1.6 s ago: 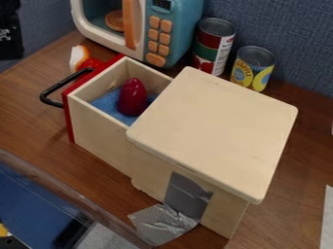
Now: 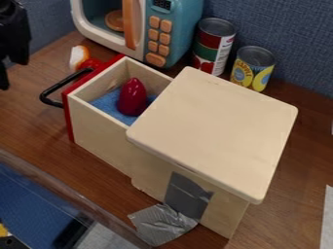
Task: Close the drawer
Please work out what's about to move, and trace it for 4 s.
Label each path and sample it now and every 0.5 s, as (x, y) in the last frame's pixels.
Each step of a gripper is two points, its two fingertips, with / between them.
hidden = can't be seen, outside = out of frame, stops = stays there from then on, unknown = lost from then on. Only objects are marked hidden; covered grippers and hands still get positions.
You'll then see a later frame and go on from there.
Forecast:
wooden drawer with red front and black handle: (120, 110) (120, 110) (120, 110) (130, 116) (148, 126) (170, 138) (182, 145) stops
black robot gripper: (4, 88)/(23, 64) (22, 103)/(41, 79) (30, 116)/(50, 93) (43, 126)/(64, 102) (57, 135)/(77, 111) (76, 148)/(96, 123) (88, 156)/(107, 130) (55, 151)/(72, 121) (0, 141)/(11, 107)

